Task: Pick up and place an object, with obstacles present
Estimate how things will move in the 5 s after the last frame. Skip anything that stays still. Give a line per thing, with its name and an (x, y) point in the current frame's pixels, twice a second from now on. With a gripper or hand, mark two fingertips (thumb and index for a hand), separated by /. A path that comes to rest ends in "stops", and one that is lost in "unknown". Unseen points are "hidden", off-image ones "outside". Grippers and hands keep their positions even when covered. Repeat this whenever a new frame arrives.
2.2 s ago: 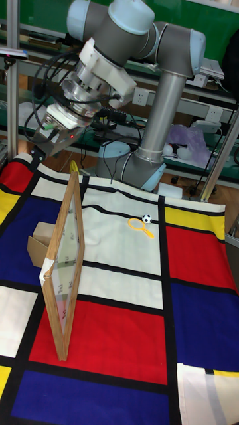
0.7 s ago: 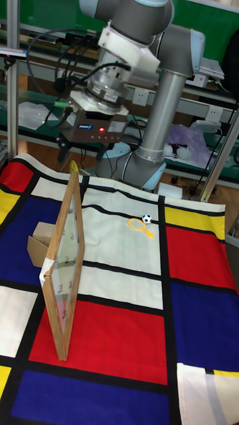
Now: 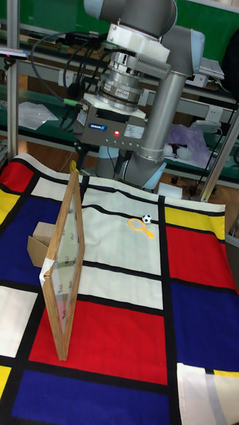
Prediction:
robot gripper: (78, 170)/(117, 173) (85, 173)/(123, 174) (91, 176)/(129, 176) (91, 177)/(129, 176) (91, 178)/(129, 177) (99, 184)/(137, 183) (112, 194)/(152, 192) (125, 203)/(167, 201) (128, 207)/(167, 205) (129, 209)/(164, 208) (134, 210)/(162, 210)
hand on the left: outside outside outside outside outside outside outside (145, 372)/(124, 357) (149, 338)/(135, 321) (157, 282)/(154, 262) (159, 280)/(161, 258)

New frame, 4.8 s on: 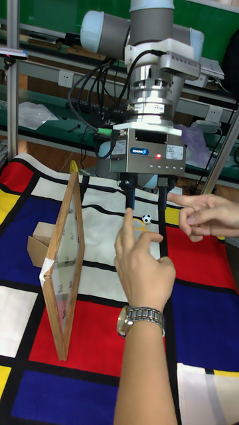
robot gripper: (130, 210)/(162, 210) (141, 211)/(162, 210) (141, 205)/(157, 203) (138, 194)/(150, 193) (135, 184)/(142, 182) (115, 173)/(120, 172) (85, 163)/(90, 161) (55, 152)/(59, 151) (51, 152)/(55, 150) (55, 154)/(58, 152) (56, 155)/(59, 153)
hand on the left: (160, 260)/(162, 238) (158, 309)/(159, 288) outside outside outside outside outside outside outside outside outside

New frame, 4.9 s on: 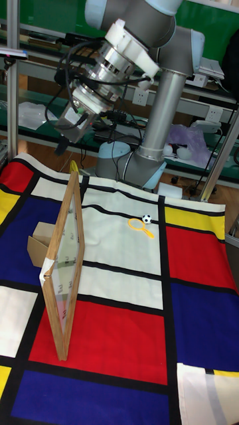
robot gripper: (57, 155)/(60, 154) (53, 153)/(55, 152) (46, 152)/(49, 150) (37, 152)/(40, 150) (30, 152)/(33, 150) outside outside (0, 169)/(2, 167) (7, 176)/(9, 174) (14, 183)/(17, 181) (27, 196)/(29, 193)

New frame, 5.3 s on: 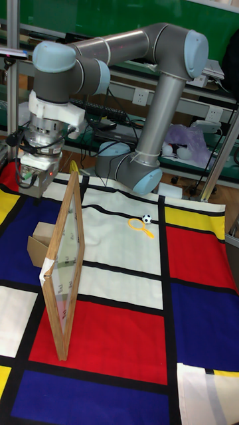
robot gripper: (37, 205)/(38, 203) (33, 204)/(35, 202) (32, 206)/(35, 203) (32, 209)/(37, 204) (32, 212)/(38, 205) (32, 216)/(40, 206) (31, 222)/(41, 208) (33, 226)/(43, 210) (35, 230)/(45, 211) (38, 233)/(47, 213) (39, 235)/(48, 215)

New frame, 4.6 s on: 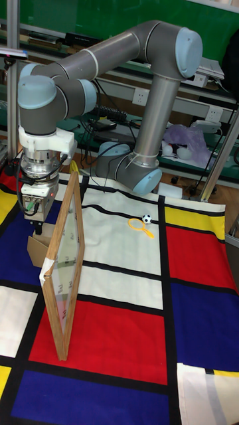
robot gripper: (38, 234)/(48, 214) (40, 236)/(49, 215) (39, 237)/(48, 216) (39, 237)/(48, 217) (38, 238)/(47, 217) (38, 239)/(47, 218) (39, 241)/(48, 220) (40, 242)/(49, 221) (40, 243)/(49, 222) (41, 245)/(49, 224) (41, 245)/(49, 226)

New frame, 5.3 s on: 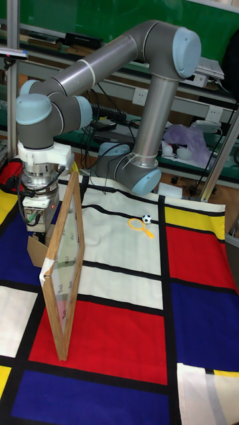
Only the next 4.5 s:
small cardboard box: (46, 238) (47, 238) (47, 237) (46, 232) (44, 228) (43, 222) (41, 214) (39, 206) (38, 202) (37, 199)
robot gripper: (42, 245)/(49, 227) (43, 244)/(49, 227) (43, 242)/(49, 227) (42, 237)/(49, 222) (41, 232)/(48, 217) (39, 225)/(46, 210) (37, 217)/(44, 202) (35, 209)/(42, 194) (34, 205)/(42, 190) (33, 202)/(41, 187)

